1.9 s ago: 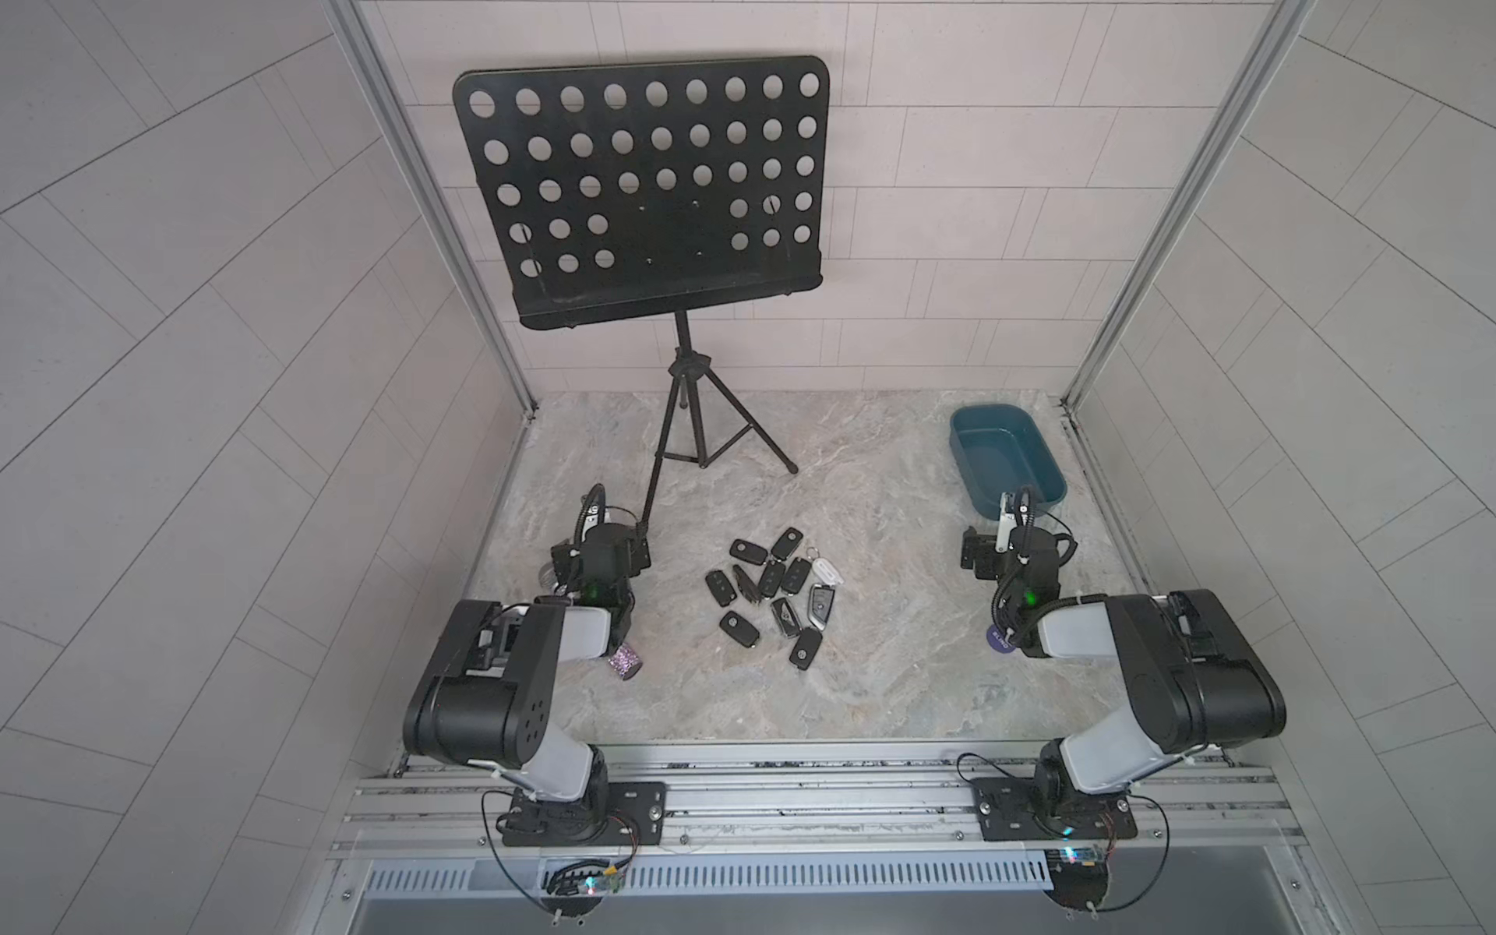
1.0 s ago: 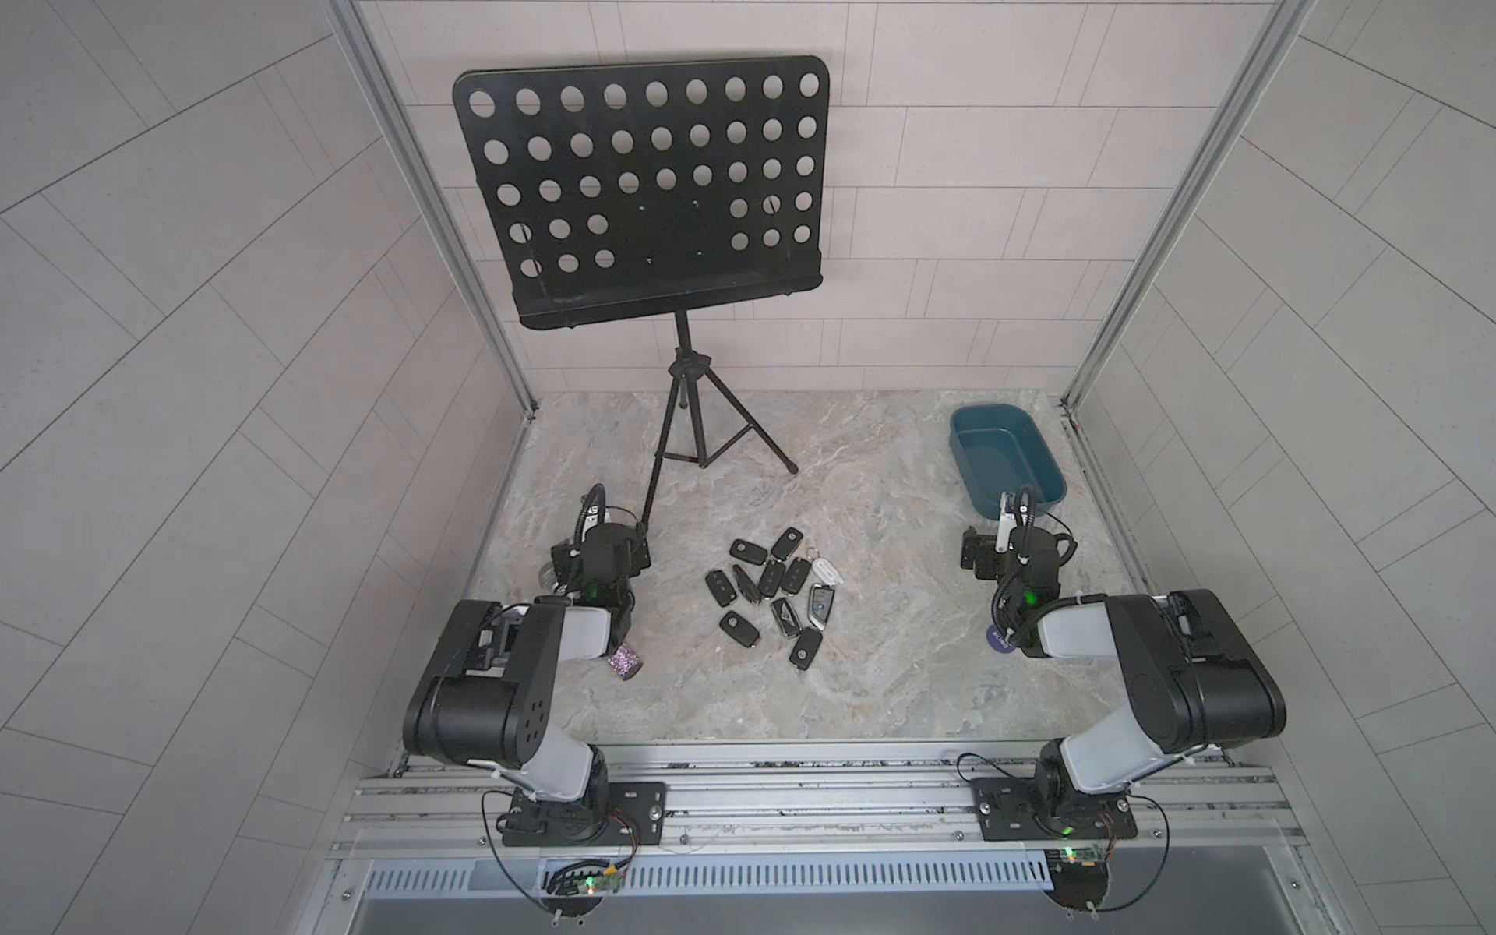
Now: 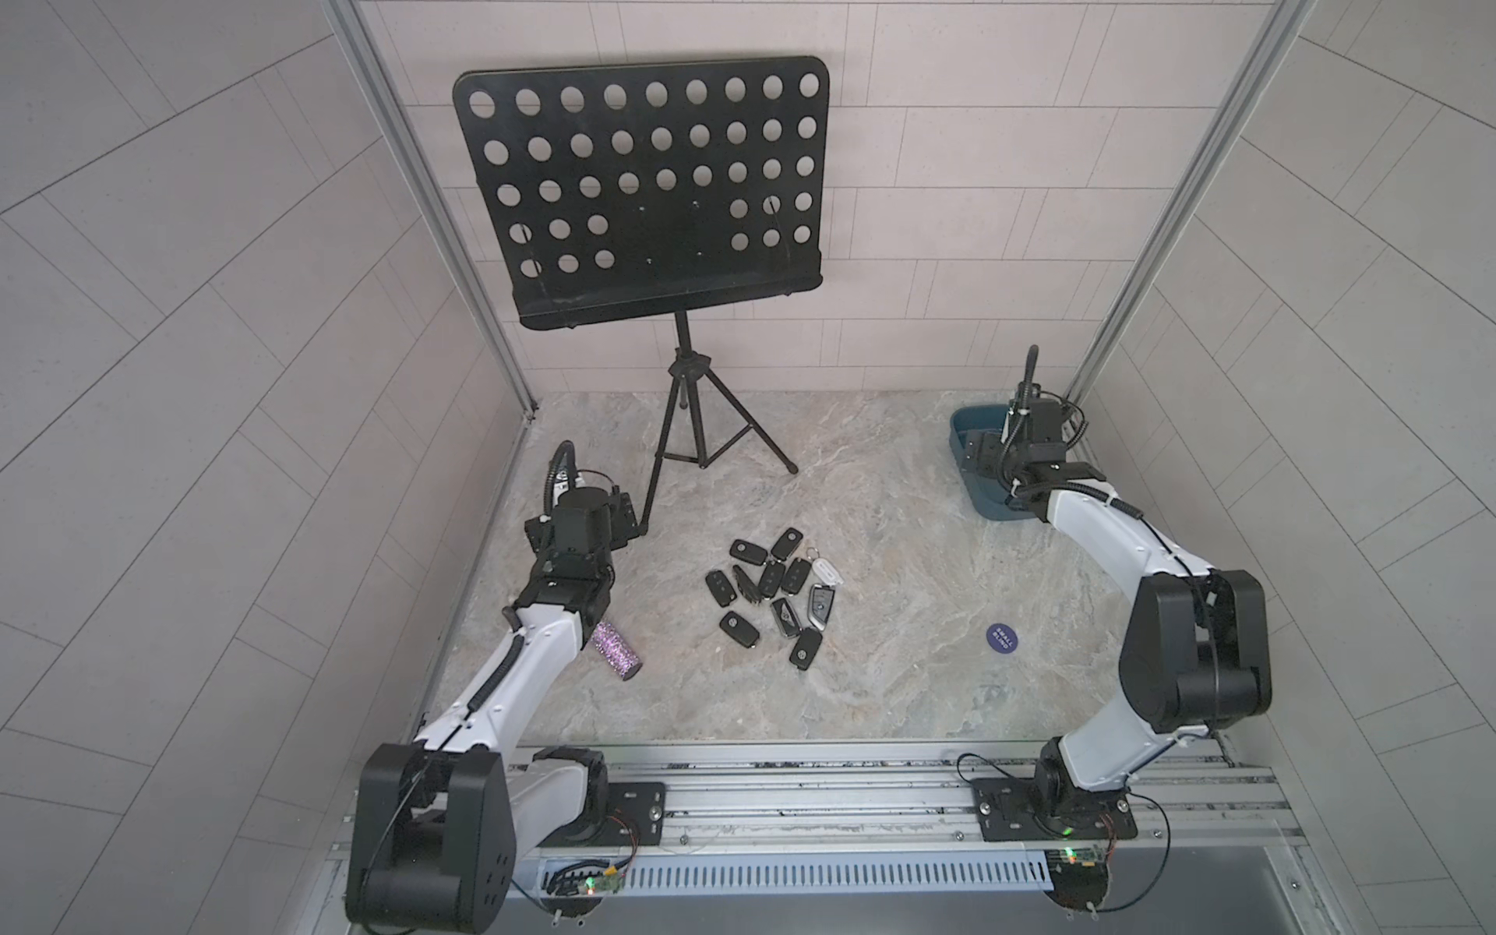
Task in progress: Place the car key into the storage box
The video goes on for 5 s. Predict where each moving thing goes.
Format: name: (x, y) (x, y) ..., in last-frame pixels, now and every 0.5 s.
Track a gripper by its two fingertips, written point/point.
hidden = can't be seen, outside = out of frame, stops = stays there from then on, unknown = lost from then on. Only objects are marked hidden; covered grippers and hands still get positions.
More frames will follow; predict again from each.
teal storage box: (1007, 460) (1005, 463) (1001, 475) (979, 496) (947, 509) (918, 506) (909, 500) (908, 502) (902, 511) stops
left gripper: (533, 538)/(631, 519) (561, 552)/(645, 538) (590, 564)/(656, 536) (600, 569)/(661, 535) (605, 570)/(665, 534) (612, 573)/(671, 535) (630, 577)/(691, 540) (652, 580)/(717, 545) (649, 580)/(714, 545) (646, 583)/(711, 550) (655, 601)/(720, 563)
right gripper: (972, 458)/(1024, 467) (947, 456)/(977, 463) (949, 489)/(967, 494) (924, 508)/(941, 512) (890, 508)/(906, 513) (860, 489)/(876, 495) (857, 492)/(877, 499) (866, 522)/(890, 527) (849, 538)/(875, 543) (840, 541)/(873, 548) (828, 570)/(863, 573)

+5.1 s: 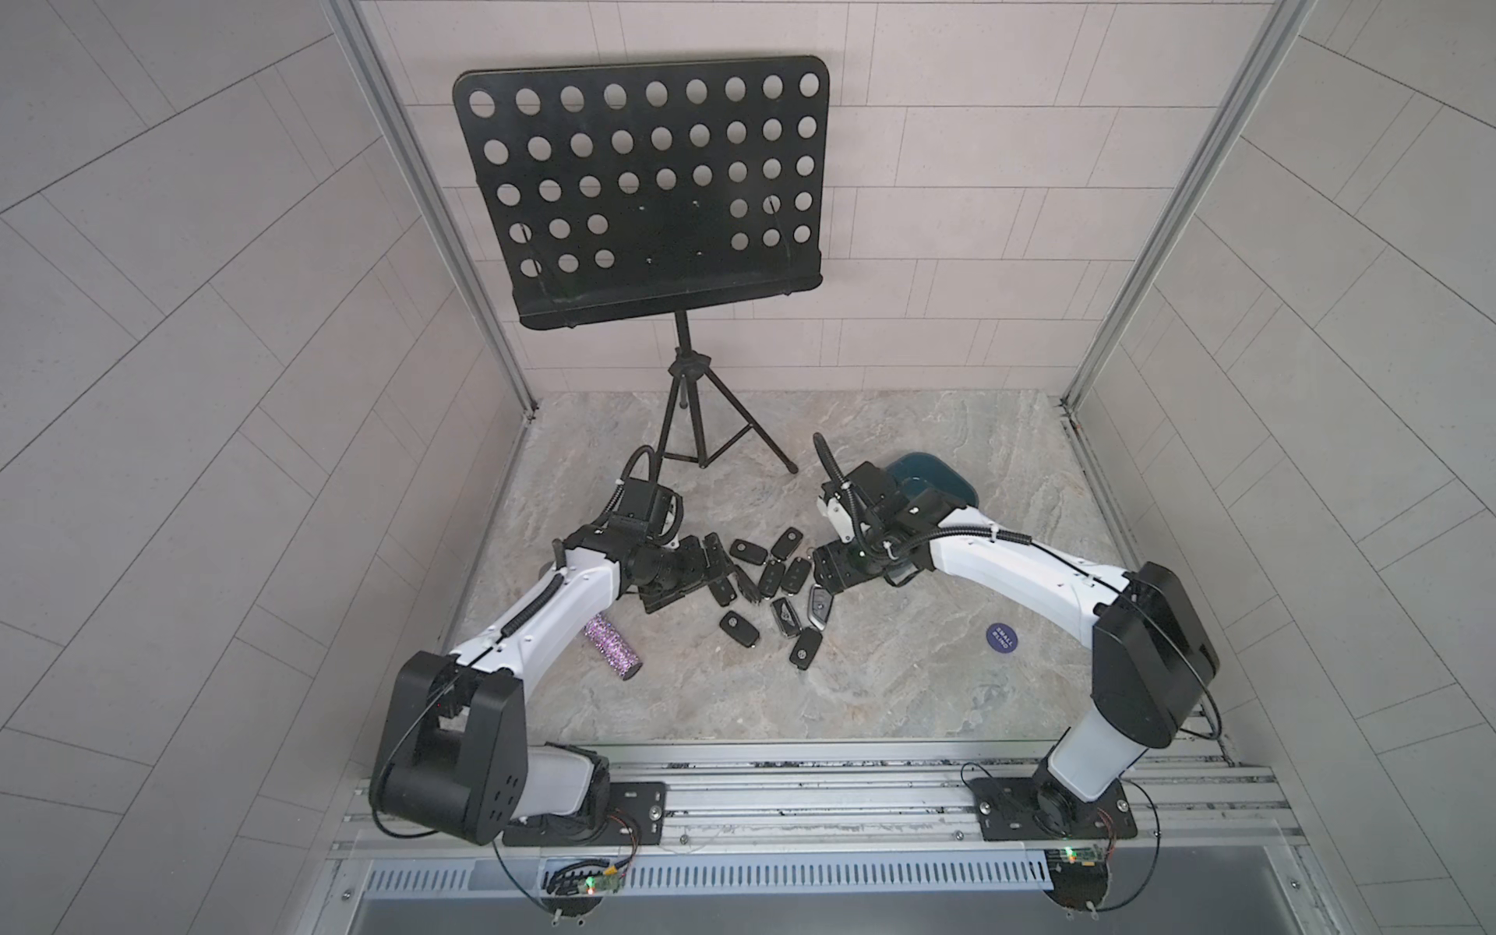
white car key: hidden hidden hidden (827, 577) (827, 577) (839, 552) (851, 526) (885, 521) (893, 542) (883, 553) (875, 555)
right gripper: (825, 577)/(860, 580) (813, 573)/(849, 577) (811, 570)/(844, 575) (813, 573)/(839, 575) (816, 575)/(837, 568) (827, 551)/(849, 543) (839, 526)/(860, 517) (873, 521)/(894, 512) (881, 541)/(903, 532) (872, 547)/(897, 541) (867, 542)/(895, 538)

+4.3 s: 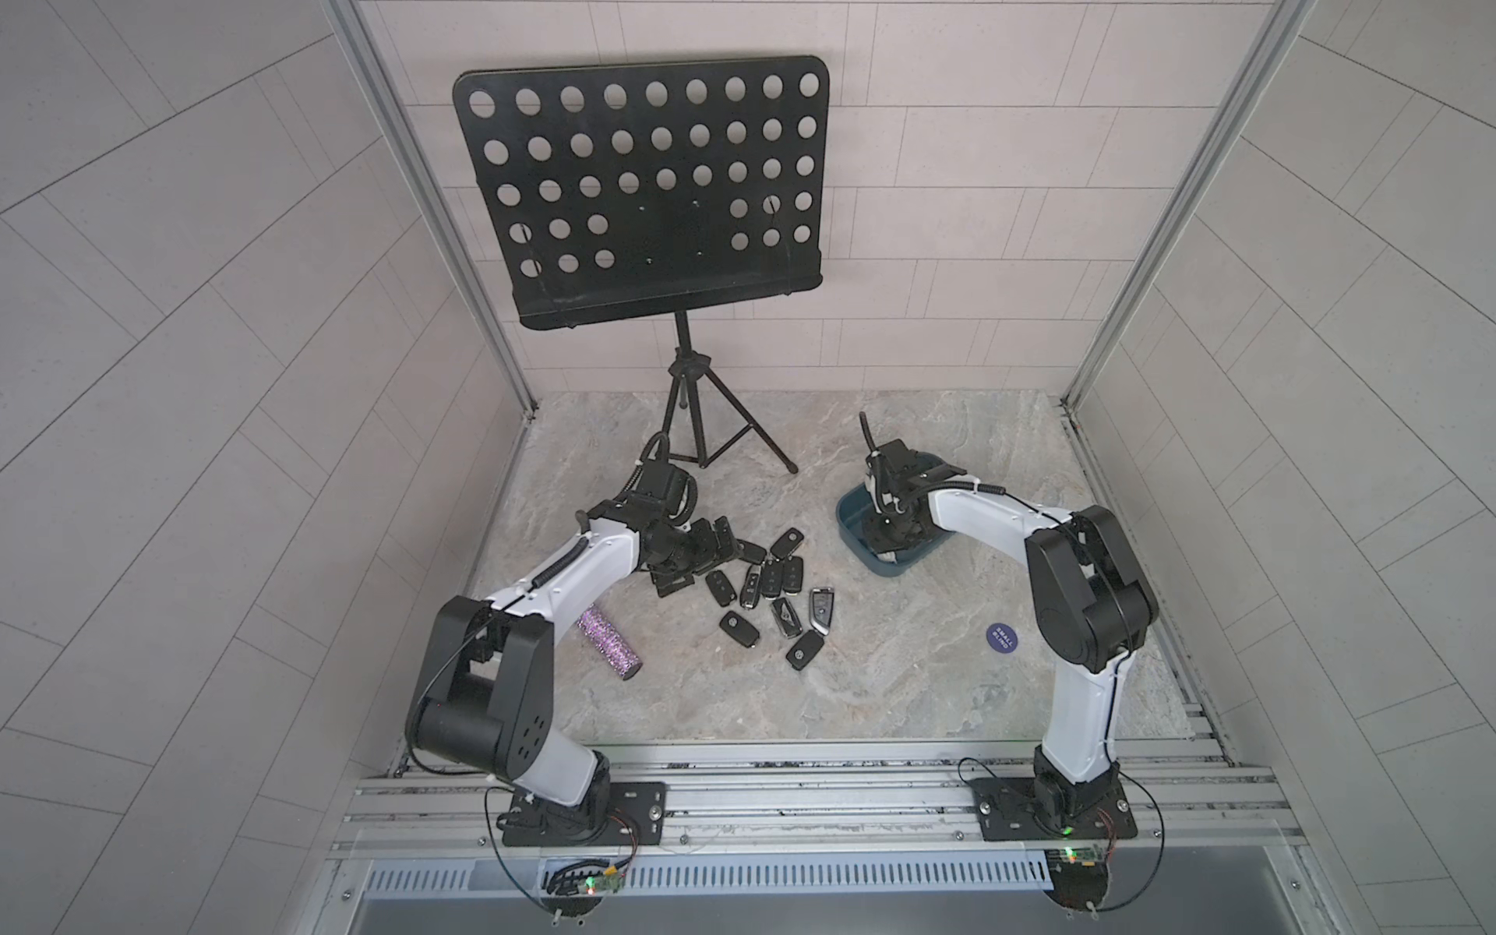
left gripper: (669, 589)/(729, 549) (666, 592)/(728, 552) (664, 596)/(726, 554) (659, 601)/(725, 561) (656, 611)/(721, 569) (652, 615)/(720, 575) (650, 617)/(718, 577) (650, 617)/(718, 577) (651, 615)/(718, 575) (654, 609)/(720, 569) (660, 594)/(725, 556)
right gripper: (874, 549)/(898, 542) (869, 544)/(896, 539) (864, 539)/(894, 536) (858, 549)/(891, 547) (828, 598)/(864, 597) (806, 617)/(844, 617) (804, 610)/(837, 615) (807, 609)/(834, 613) (813, 600)/(836, 604) (823, 579)/(846, 582) (850, 548)/(873, 548)

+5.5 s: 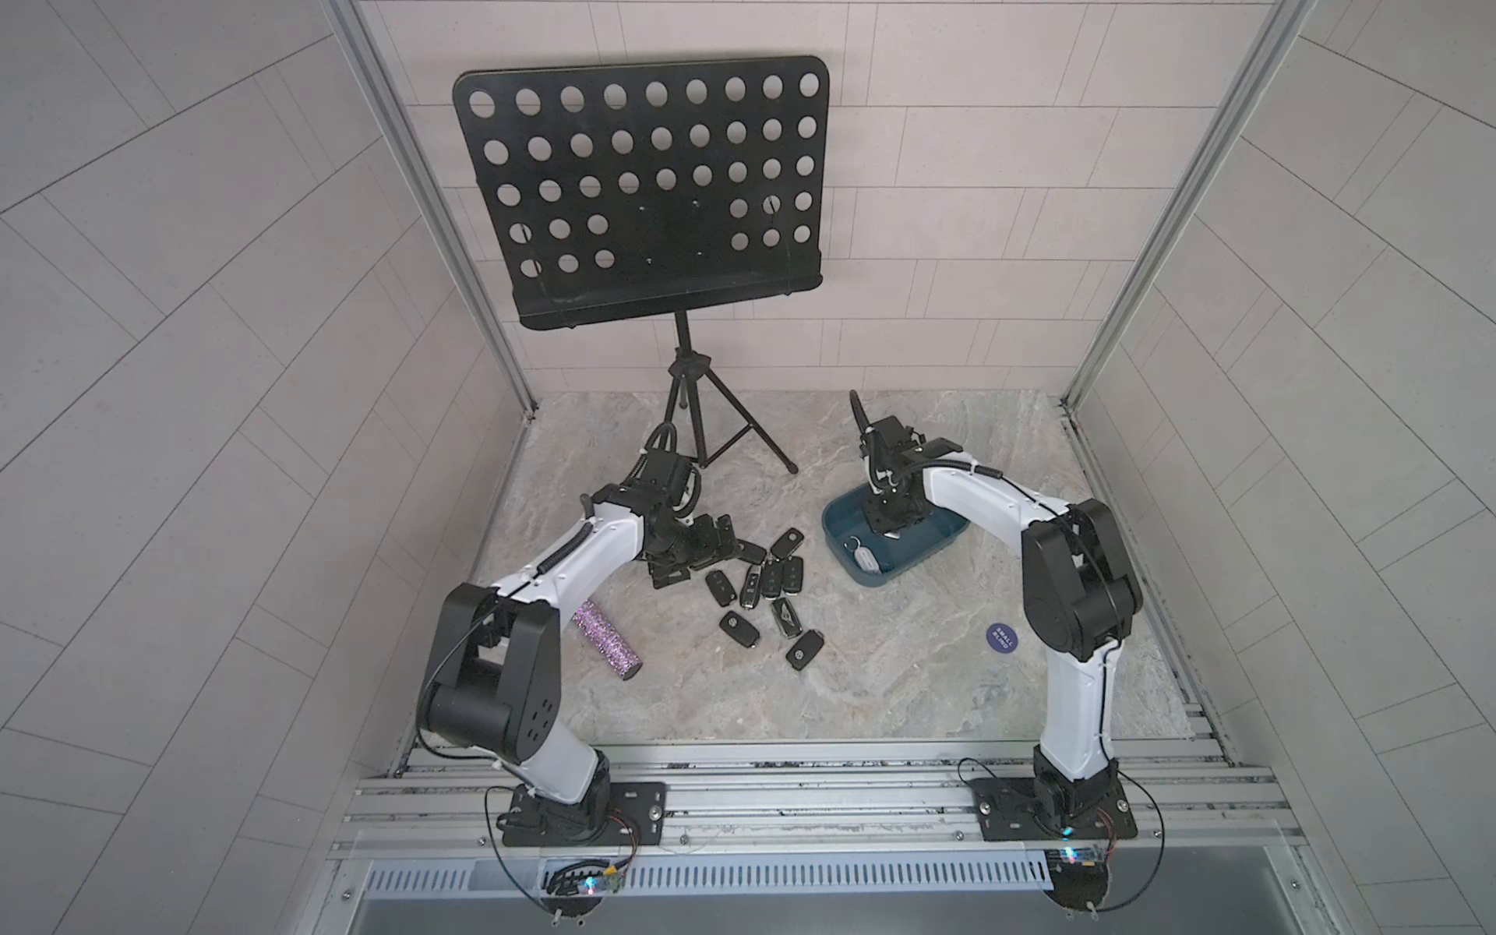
black car key: (720, 587) (720, 587) (720, 587) (720, 587) (720, 587) (720, 587) (720, 587) (720, 587) (720, 586) (713, 572) (711, 556)
left gripper: (666, 580)/(729, 545) (663, 583)/(728, 548) (662, 584)/(727, 549) (659, 591)/(725, 556) (669, 596)/(735, 563) (679, 602)/(744, 569) (693, 599)/(741, 575) (706, 596)/(734, 580) (708, 593)/(731, 579) (701, 579)/(724, 565) (699, 563)/(722, 549)
right gripper: (874, 524)/(898, 521) (862, 531)/(885, 527) (849, 537)/(875, 530) (854, 537)/(885, 531) (857, 554)/(889, 552) (860, 570)/(892, 572) (865, 573)/(895, 575) (870, 573)/(898, 575) (870, 569)/(897, 572) (869, 557)/(892, 559) (857, 561)/(880, 564)

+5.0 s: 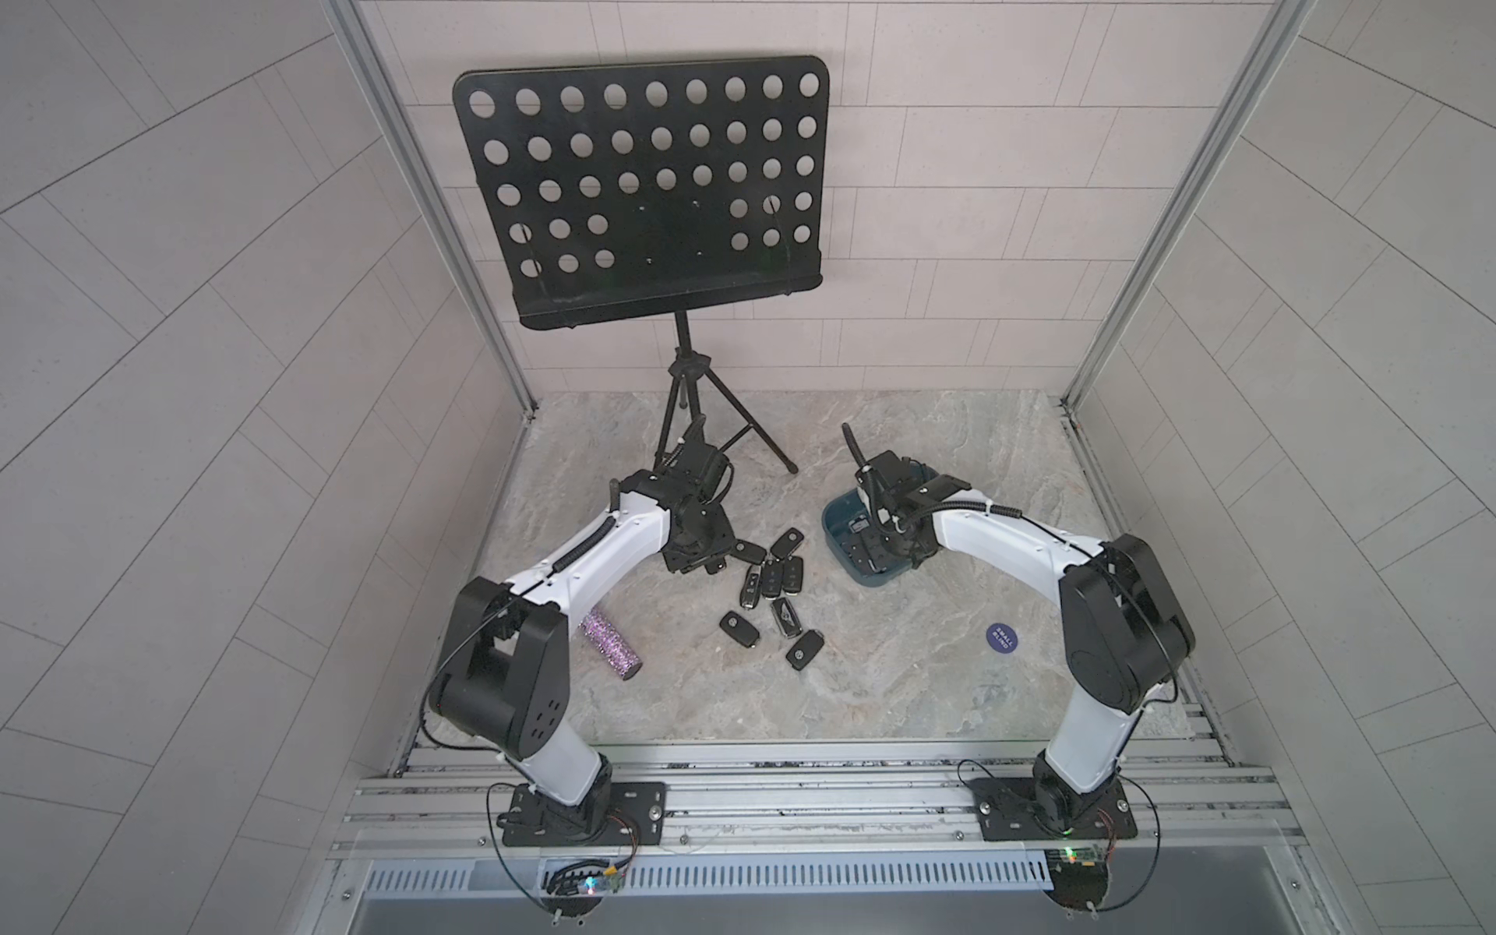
black car key: (711, 556) (714, 555) (738, 548) (783, 535) hidden (867, 552) stops
left gripper: (699, 563)/(722, 549) (702, 562)/(725, 548) (726, 554)/(749, 541) (782, 541)/(806, 530) (836, 549)/(861, 539) (856, 556)/(882, 547) (853, 560)/(884, 549) (848, 541)/(891, 530) (790, 519)/(844, 503) (680, 577)/(748, 542) (629, 622)/(692, 573)
right gripper: (858, 561)/(881, 563) (843, 567)/(868, 568) (852, 568)/(879, 570) (892, 568)/(920, 575) (913, 590)/(937, 598) (922, 597)/(946, 608) (925, 596)/(948, 608) (923, 593)/(946, 605) (895, 596)/(921, 610) (832, 645)/(863, 666) (776, 659)/(811, 683)

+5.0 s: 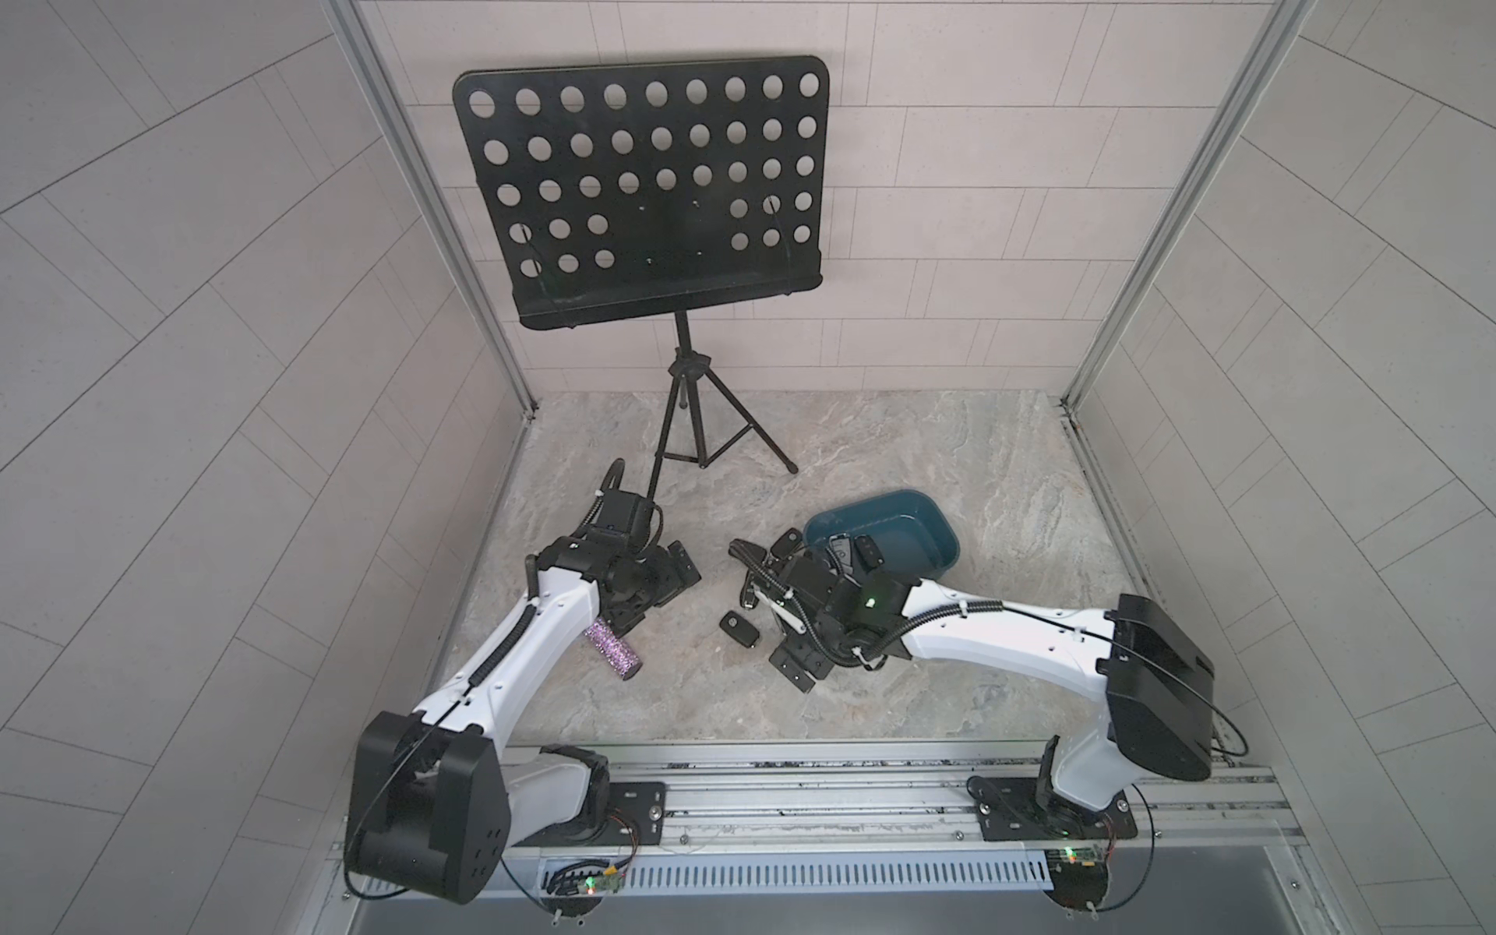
left gripper: (629, 622)/(692, 573) (608, 638)/(673, 577) (608, 645)/(673, 584) (610, 647)/(675, 584) (610, 647)/(676, 584) (610, 647)/(676, 584) (610, 647)/(676, 583) (610, 646)/(676, 583) (622, 632)/(687, 572) (652, 596)/(715, 545) (668, 584)/(731, 539)
right gripper: (776, 659)/(811, 683) (755, 654)/(790, 676) (762, 652)/(797, 669) (779, 654)/(811, 669) (788, 650)/(817, 665) (797, 645)/(820, 662) (804, 635)/(828, 651) (811, 625)/(835, 640) (838, 590)/(861, 602) (891, 528)/(914, 538) (887, 538)/(910, 545)

